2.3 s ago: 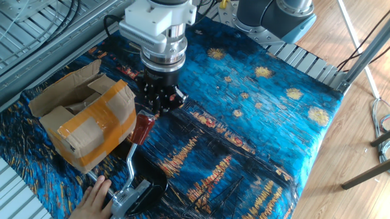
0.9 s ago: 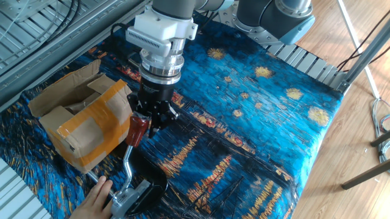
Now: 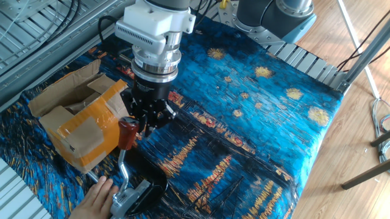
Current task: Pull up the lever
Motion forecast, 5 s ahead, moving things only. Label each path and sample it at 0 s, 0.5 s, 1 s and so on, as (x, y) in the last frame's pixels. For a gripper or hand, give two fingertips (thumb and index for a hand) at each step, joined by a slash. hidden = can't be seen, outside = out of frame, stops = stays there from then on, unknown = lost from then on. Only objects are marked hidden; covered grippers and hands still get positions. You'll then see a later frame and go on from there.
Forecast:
metal lever with red-brown handle: (125, 151) (122, 152) (117, 154) (112, 156) (110, 157) stops
gripper: (145, 139)/(137, 135) (139, 141)/(131, 137) (134, 150)/(126, 146) (130, 158)/(121, 154) (126, 161)/(118, 157) (130, 154)/(123, 150) (135, 142)/(128, 139) (136, 138)/(136, 138) (143, 140)/(143, 140) (149, 133)/(148, 133) (137, 130)/(136, 130)

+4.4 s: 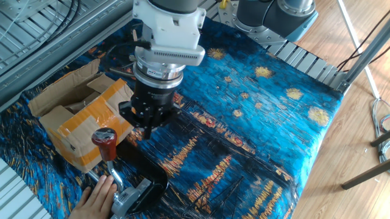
metal lever with red-brown handle: (109, 157) (109, 157) (109, 157) (109, 157) (109, 157) (105, 159) (99, 164) (94, 168) (87, 175) (80, 183) (74, 191)
gripper: (147, 135)/(146, 135) (141, 130)/(140, 130) (125, 131)/(125, 131) (123, 134)/(122, 134) (124, 135)/(123, 135) (110, 139)/(110, 139) (102, 147)/(101, 147) (93, 156)/(93, 155) (88, 164)/(87, 164) (80, 175)/(80, 175) (76, 184)/(75, 183)

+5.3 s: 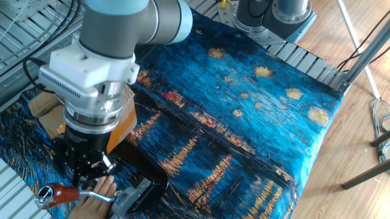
metal lever with red-brown handle: (71, 195) (71, 195) (71, 194) (71, 194) (71, 194) (71, 195) (69, 198) (66, 204) (64, 208) stops
human hand: (111, 214)/(114, 184) (110, 215)/(113, 184) (108, 218)/(107, 200) (96, 214)/(85, 211) (106, 218)/(93, 214) (106, 216)/(88, 211) (106, 216)/(85, 209) stops
gripper: (75, 186)/(74, 186) (75, 190)/(74, 189) (87, 181)/(83, 178) (91, 175)/(85, 172) (87, 179)/(82, 175) (81, 185)/(76, 182) (78, 190)/(73, 186) (74, 197)/(69, 193) (71, 202)/(67, 198) stops

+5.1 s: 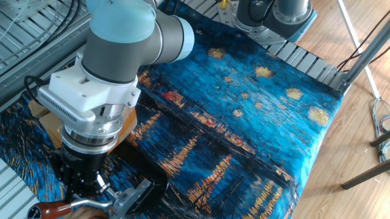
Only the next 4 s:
gripper: (73, 201)/(68, 198) (72, 200)/(68, 197) (72, 202)/(68, 198) (72, 202)/(68, 199) (73, 200)/(69, 197) (81, 192)/(80, 191) (108, 153)/(107, 152) (128, 129)/(128, 129) (135, 118)/(134, 118)

